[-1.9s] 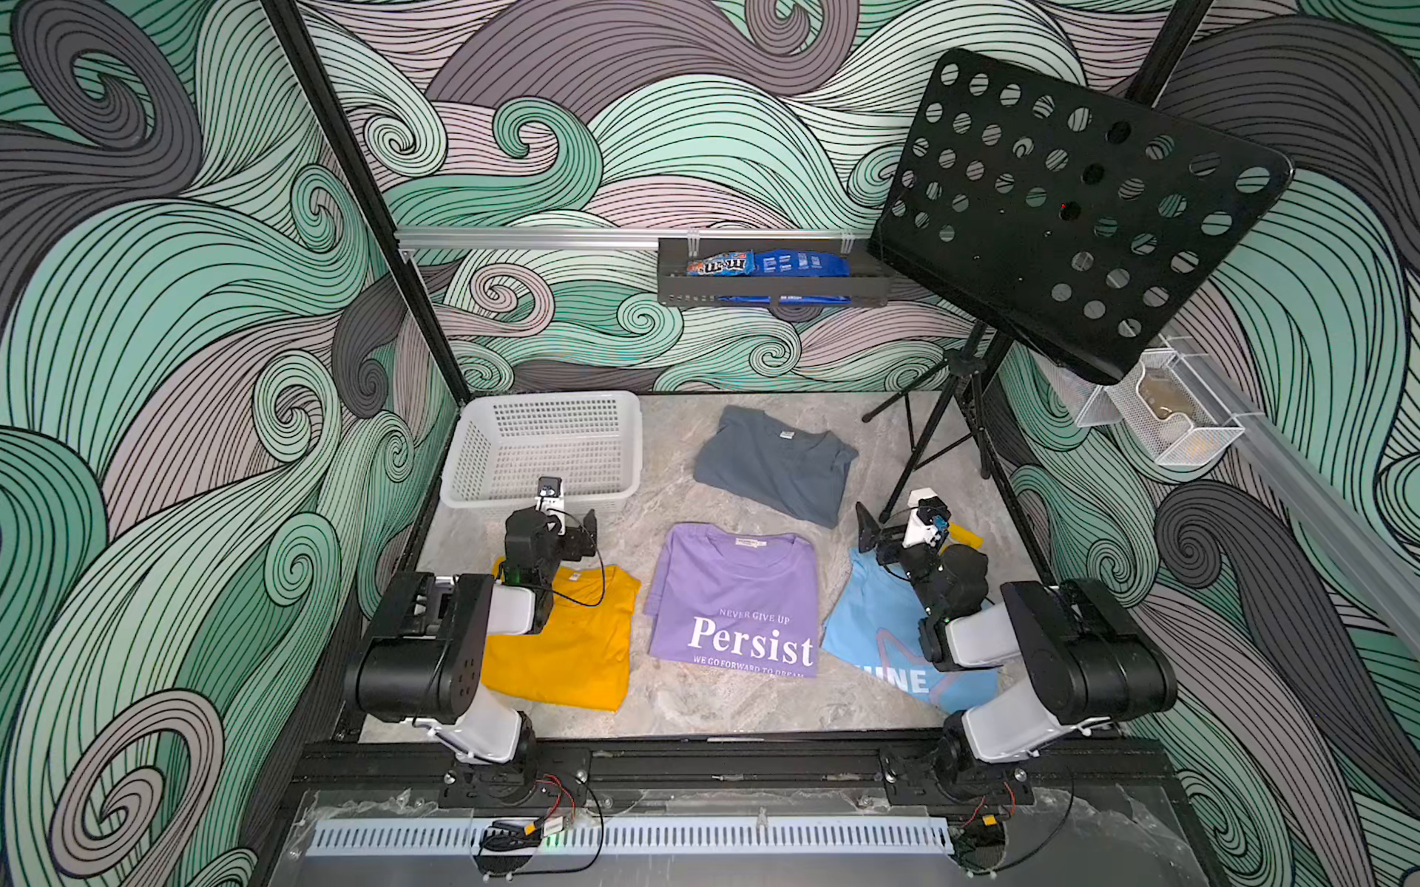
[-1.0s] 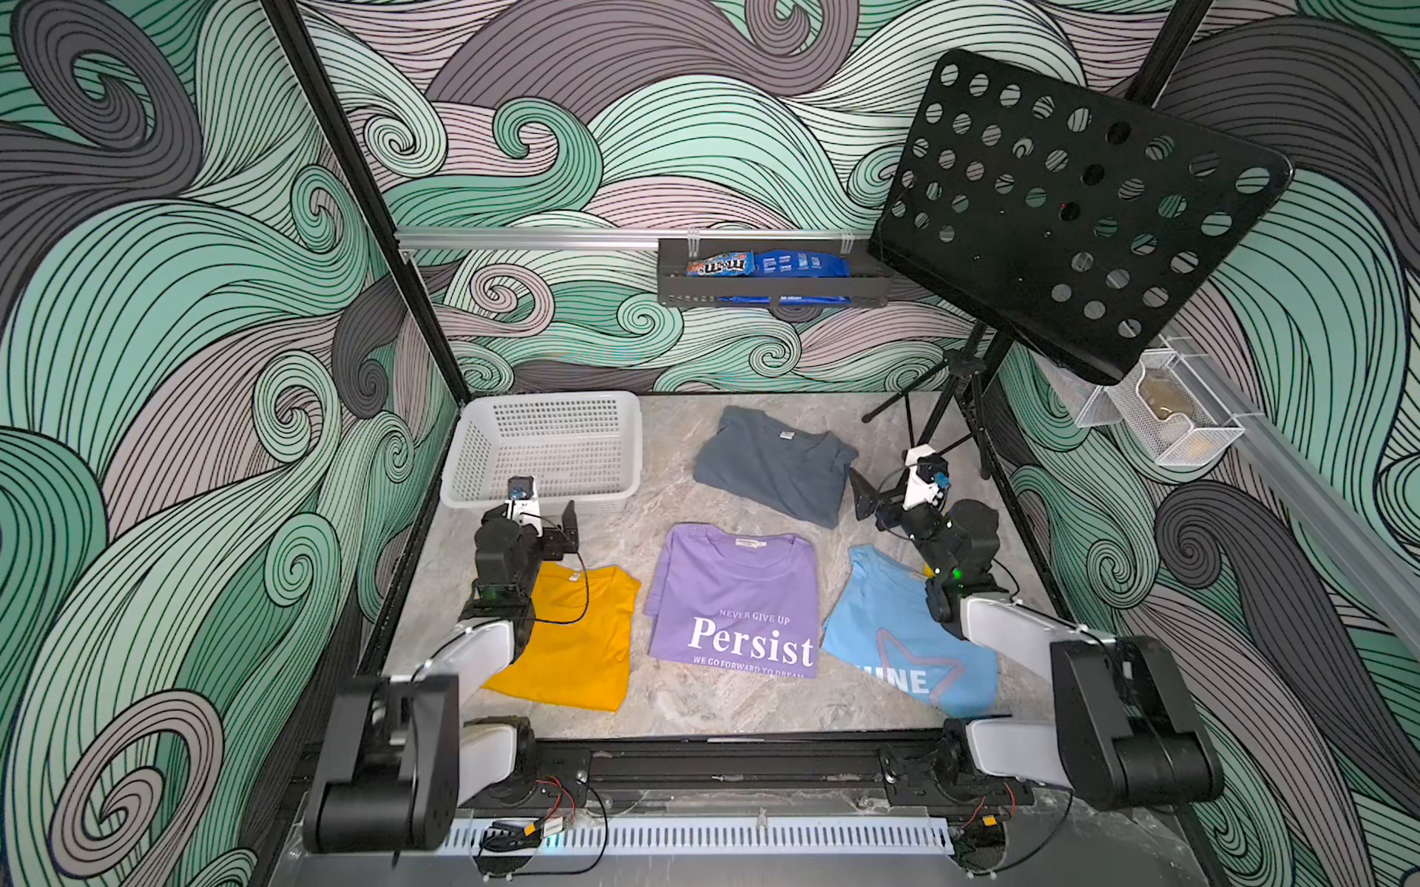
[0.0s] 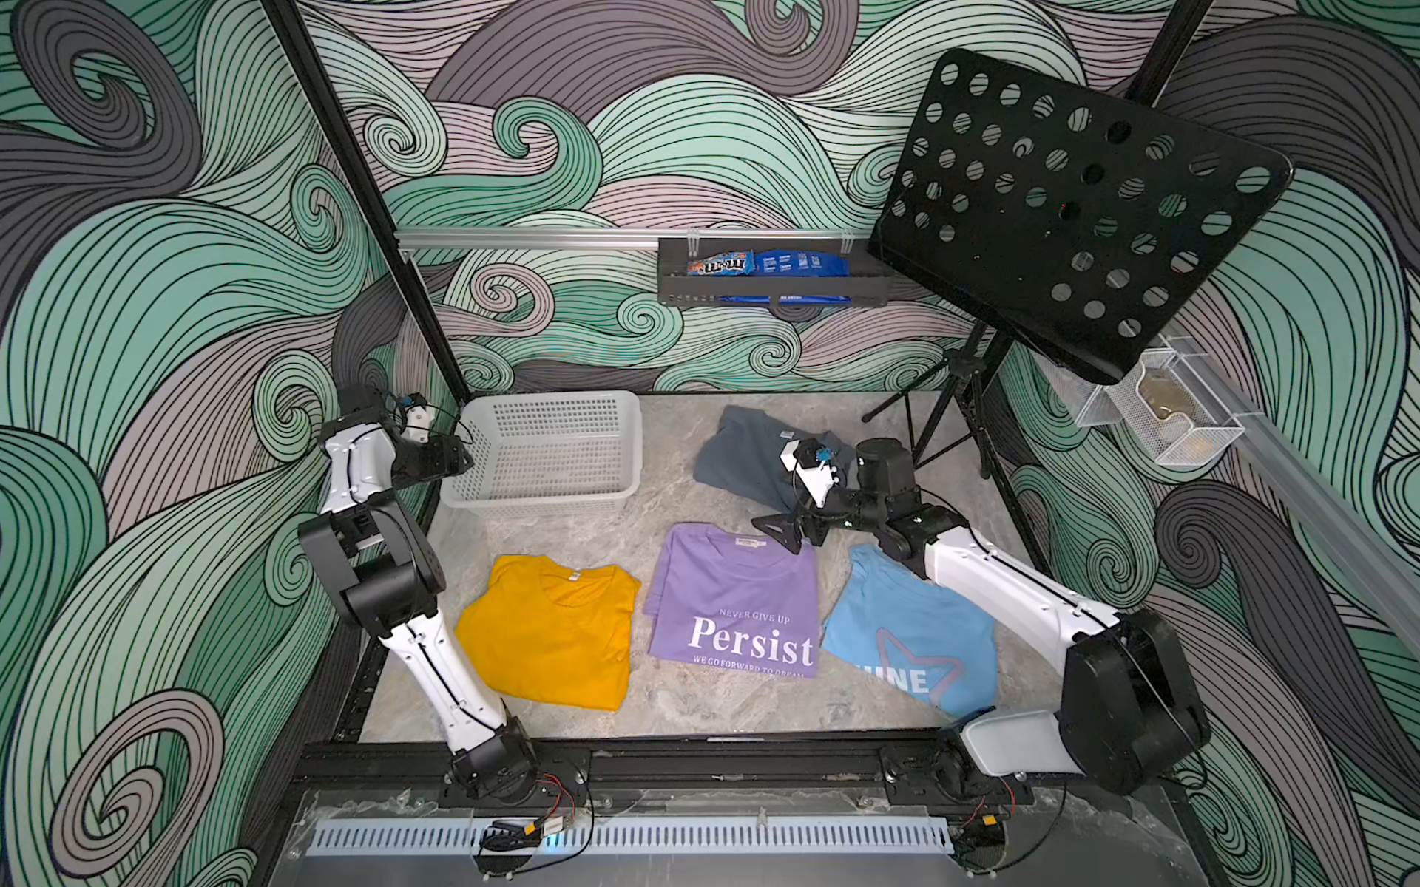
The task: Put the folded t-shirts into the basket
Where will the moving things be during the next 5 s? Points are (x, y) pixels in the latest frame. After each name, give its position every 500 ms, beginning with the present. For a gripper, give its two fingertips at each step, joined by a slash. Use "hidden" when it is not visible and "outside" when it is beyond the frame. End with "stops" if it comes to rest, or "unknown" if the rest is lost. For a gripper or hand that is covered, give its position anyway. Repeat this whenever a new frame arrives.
white plastic basket: (544, 448) (574, 446) (604, 444) (618, 446) stops
yellow t-shirt: (548, 632) (548, 632) (548, 632) (548, 632) (548, 632) (548, 632) (548, 632) (550, 628) (554, 618) (558, 607) (560, 583)
robot's left gripper: (433, 473)/(473, 463) (492, 472)/(514, 470) (526, 481)/(543, 481) (529, 466)/(546, 468) (491, 466)/(526, 467) (425, 549)/(465, 546) (463, 575)/(499, 577) (474, 591)/(503, 594) (505, 606)/(510, 606) (509, 582)/(512, 582) (514, 562)/(518, 562)
robot's right gripper: (753, 522)/(777, 479) (775, 511)/(800, 472) (774, 519)/(797, 482) (769, 525)/(790, 487) (689, 576)/(703, 525) (587, 622)/(604, 581) (607, 615)/(631, 581) (607, 617)/(625, 591) (606, 605)/(612, 597) (620, 574)/(622, 572) (618, 548)/(620, 546)

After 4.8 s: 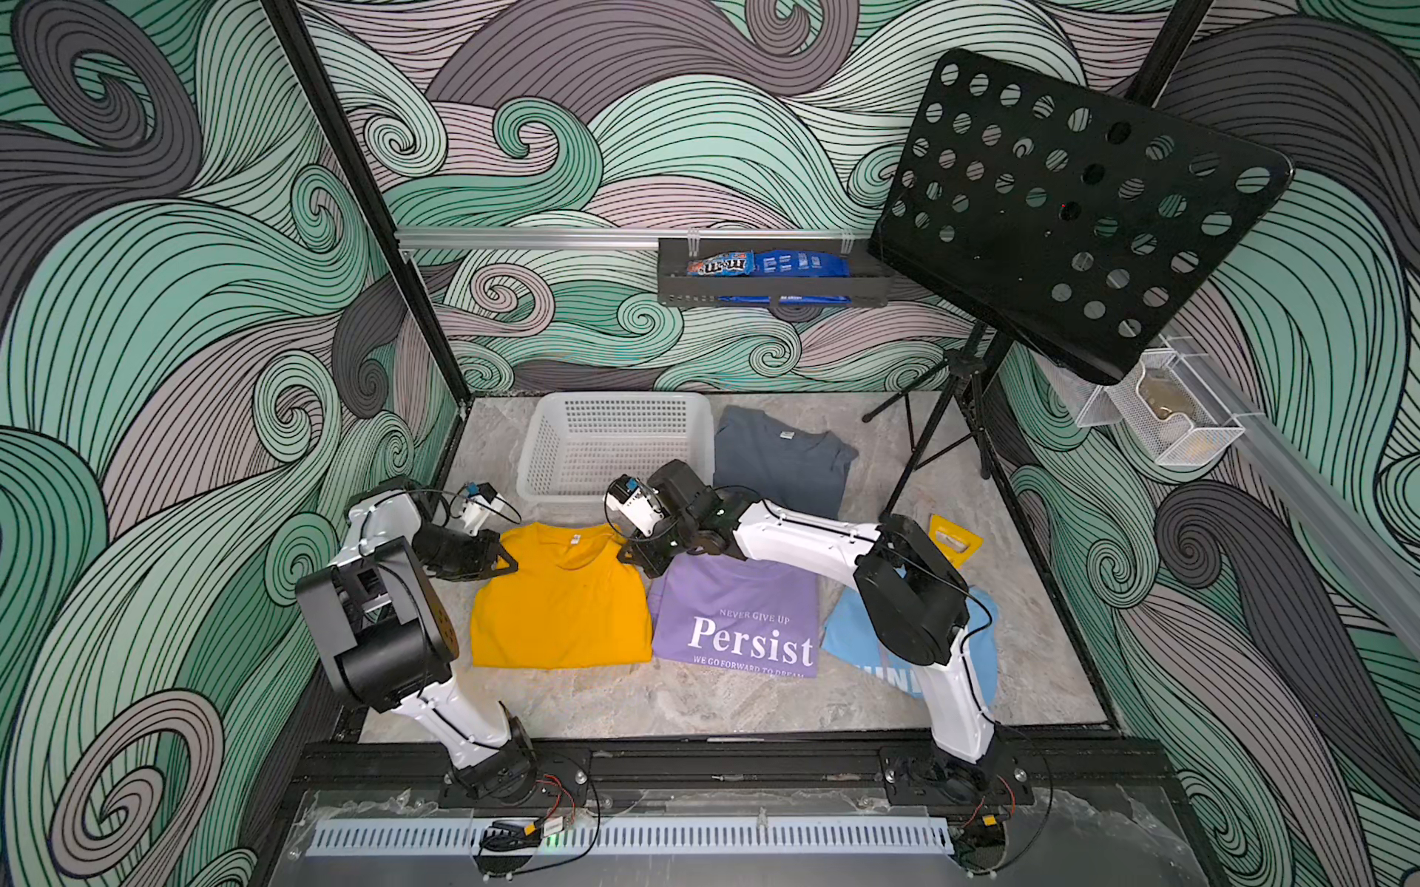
yellow t-shirt: (561, 597) (558, 559) (566, 497) (613, 432) (615, 440) (618, 448) stops
robot's left gripper: (512, 569)/(516, 569) (510, 536)/(514, 536) (511, 480)/(515, 479) (560, 411)/(563, 410) (568, 417)/(571, 417) (570, 441)/(573, 440) (570, 451)/(577, 449) (563, 439)/(583, 438) (542, 416)/(575, 418) (606, 550)/(636, 573) (667, 619)/(672, 654)
robot's right gripper: (621, 556)/(623, 554) (618, 541)/(620, 538) (626, 477)/(627, 475) (662, 394)/(665, 393) (661, 411)/(663, 409) (666, 434)/(668, 433) (668, 438)/(671, 436) (670, 421)/(689, 409) (693, 444)/(720, 412) (772, 566)/(796, 528) (806, 545)/(836, 516)

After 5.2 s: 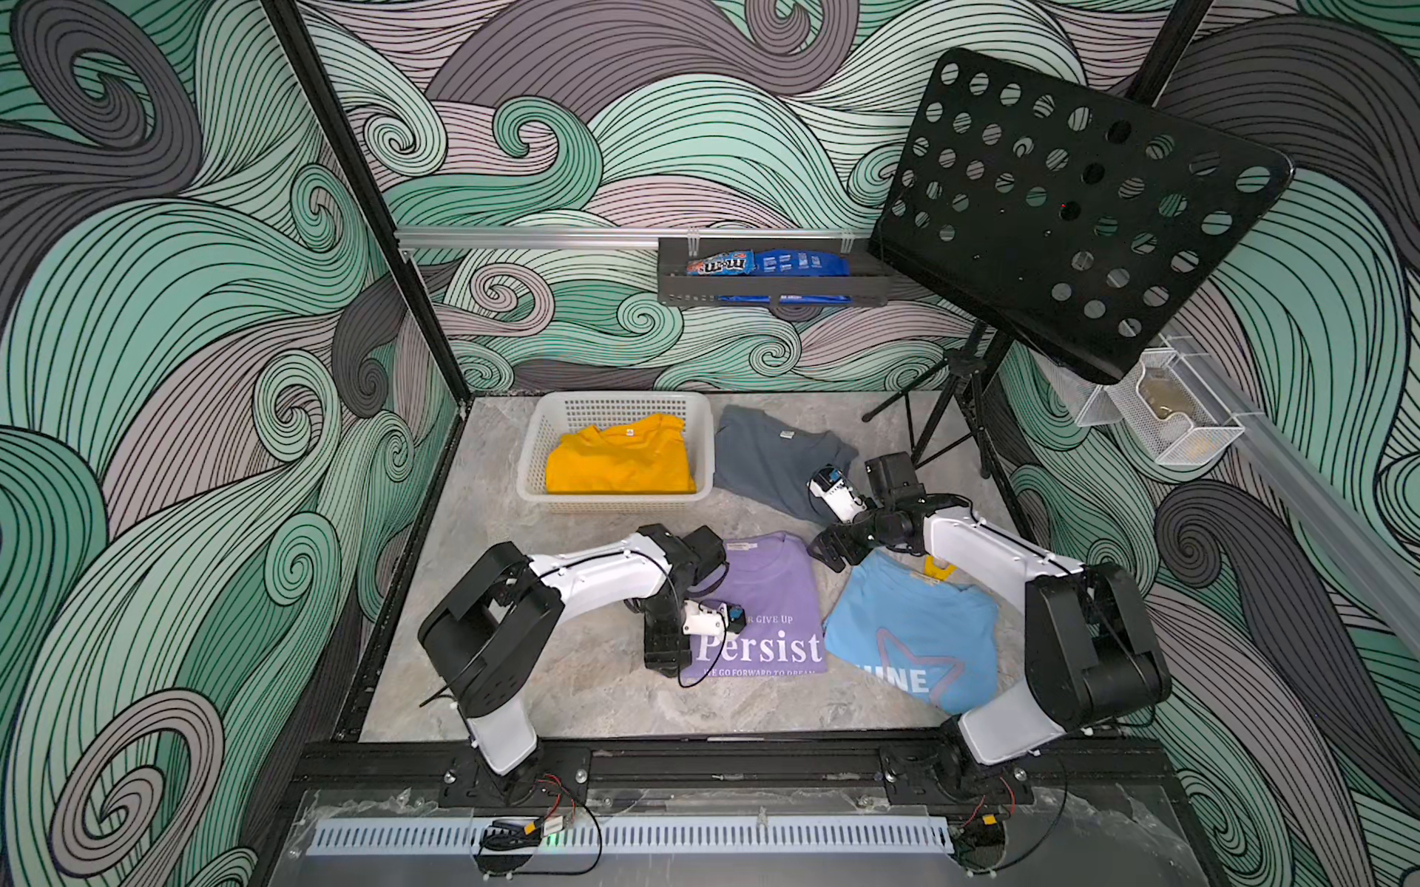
purple Persist t-shirt: (739, 608) (738, 609) (737, 611) (737, 612) (735, 611) (737, 608) (728, 576) (689, 512) (636, 441) (616, 419) (617, 429)
robot's left gripper: (668, 640)/(669, 678) (634, 573)/(661, 618) (637, 559)/(666, 594) (644, 566)/(671, 597) (659, 573)/(674, 592) (670, 586)/(672, 589) (664, 567)/(667, 570) (614, 486)/(618, 489) (554, 399)/(558, 402) (556, 403)/(560, 405) (557, 413)/(562, 415)
robot's right gripper: (809, 553)/(839, 524) (784, 577)/(808, 543) (774, 571)/(799, 539) (775, 574)/(798, 547) (774, 571)/(790, 553) (774, 568)/(777, 564) (765, 535)/(768, 530) (718, 463)/(721, 457) (659, 390)/(663, 385) (640, 385)/(644, 381) (645, 420)/(649, 417)

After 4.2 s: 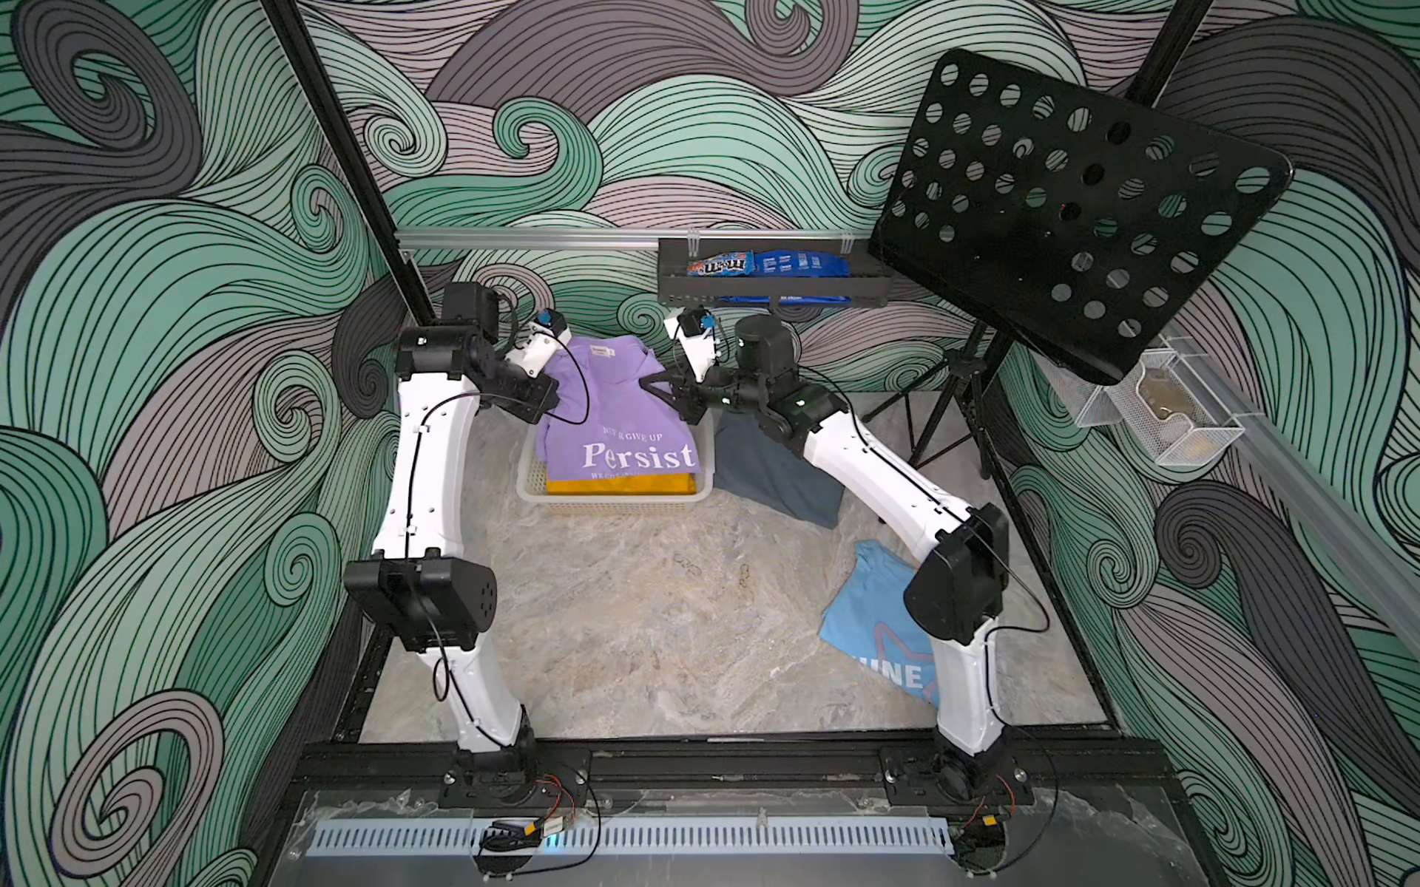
purple Persist t-shirt: (615, 412) (616, 423) (618, 433) (619, 443) stops
light blue t-shirt: (912, 632) (912, 632) (912, 632) (912, 632) (912, 632) (912, 632) (912, 632) (912, 632) (912, 632) (857, 637) (793, 641)
robot's left gripper: (551, 400)/(555, 402) (559, 408)/(563, 410) (557, 421)/(562, 423) (561, 435)/(565, 437) (559, 442)/(563, 444) (563, 445)/(568, 447) (554, 421)/(575, 431) (532, 395)/(573, 409) (572, 483)/(614, 502) (574, 494)/(617, 516) (587, 519)/(627, 544)
robot's right gripper: (643, 380)/(647, 375) (640, 392)/(644, 389) (650, 431)/(653, 428) (655, 423)/(658, 420) (657, 428)/(661, 424) (663, 430)/(668, 426) (661, 417)/(680, 403) (706, 408)/(739, 376) (861, 547)/(896, 519) (825, 616)/(841, 582) (706, 634)/(711, 588)

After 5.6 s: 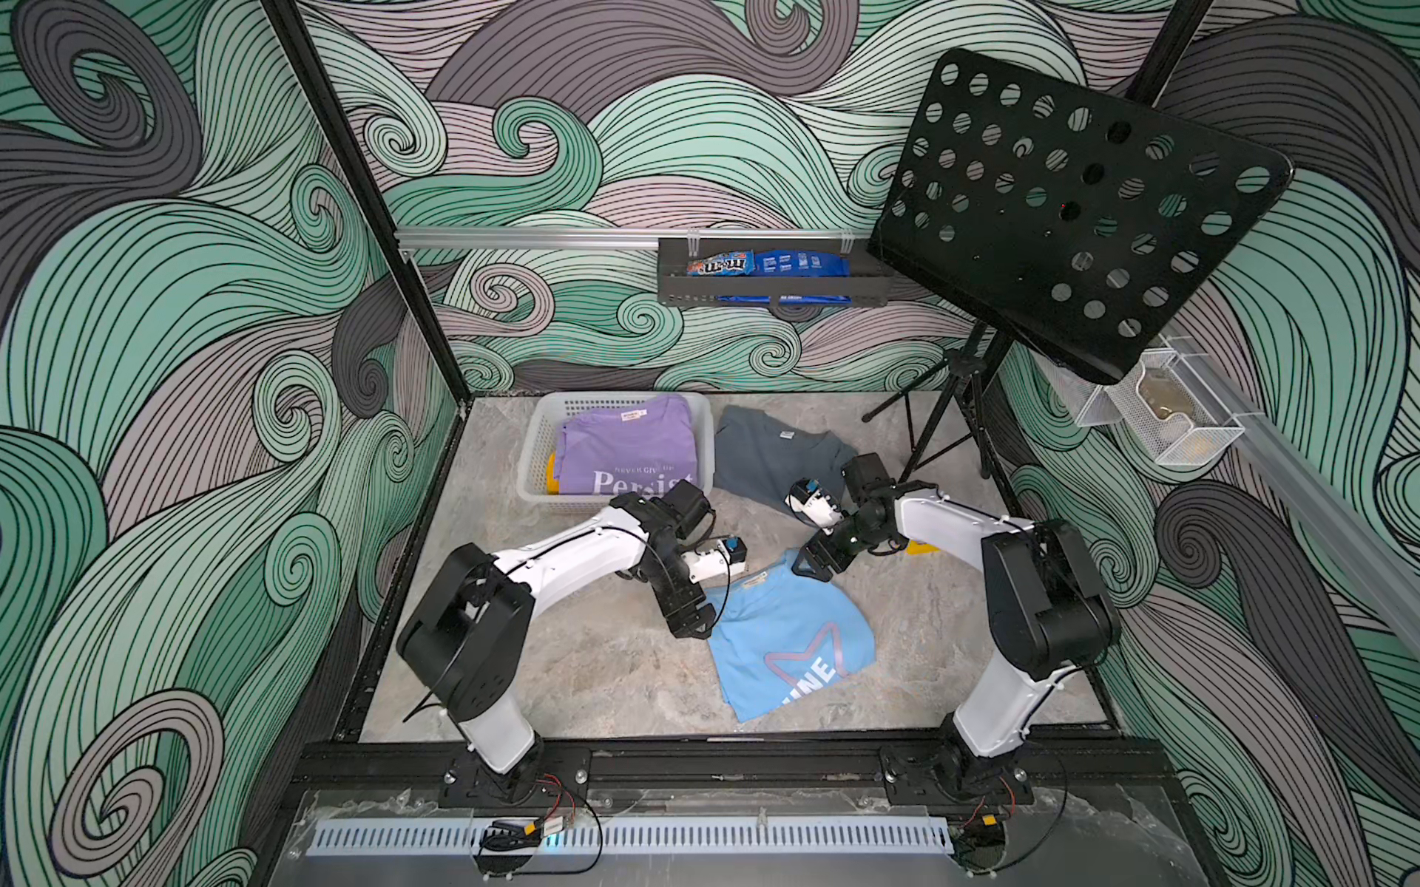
light blue t-shirt: (790, 636) (805, 621) (804, 621) (803, 619) (801, 617) (800, 614) (780, 569) (733, 490) (649, 426) (618, 422) (615, 443)
robot's left gripper: (686, 591)/(706, 635) (706, 587)/(725, 636) (713, 581)/(734, 628) (712, 570)/(734, 616) (715, 580)/(730, 613) (730, 601)/(731, 604) (718, 564)/(719, 566) (668, 486)/(670, 489) (582, 416)/(585, 418) (564, 411)/(566, 412) (563, 426)/(565, 427)
robot's right gripper: (795, 571)/(816, 548) (824, 572)/(839, 559) (823, 574)/(840, 559) (823, 574)/(839, 559) (822, 573)/(837, 560) (821, 573)/(825, 569) (816, 535)/(819, 531) (760, 472)/(764, 466) (674, 398)/(678, 392) (640, 389)/(644, 384) (646, 421)/(649, 417)

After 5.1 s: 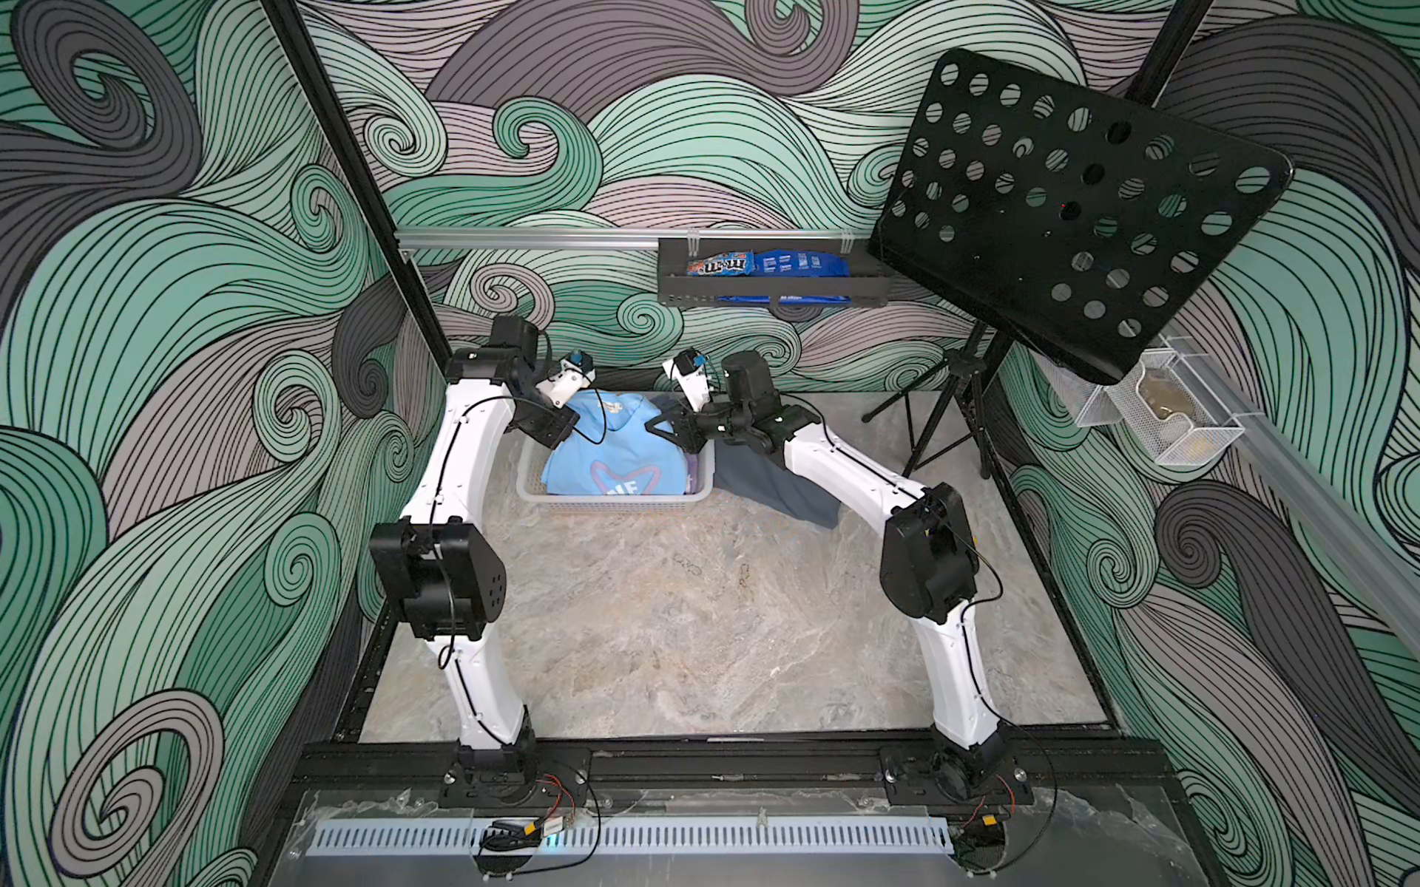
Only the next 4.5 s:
dark grey t-shirt: (783, 463) (783, 463) (783, 463) (783, 463) (783, 463) (783, 463) (783, 464) (791, 511) (787, 569) (774, 605)
robot's left gripper: (563, 432)/(566, 434) (561, 443)/(563, 445) (565, 439)/(568, 441) (559, 427)/(573, 436) (559, 408)/(587, 423) (571, 436)/(608, 453) (578, 460)/(616, 479) (576, 475)/(614, 496) (590, 532)/(623, 557) (675, 562)/(697, 602)
robot's right gripper: (648, 425)/(651, 421) (649, 427)/(653, 424) (653, 429)/(657, 426) (660, 413)/(675, 403) (685, 404)/(709, 386) (759, 460)/(791, 432) (735, 501)/(753, 479) (771, 530)/(774, 526) (754, 655)/(754, 638) (819, 539)/(843, 515)

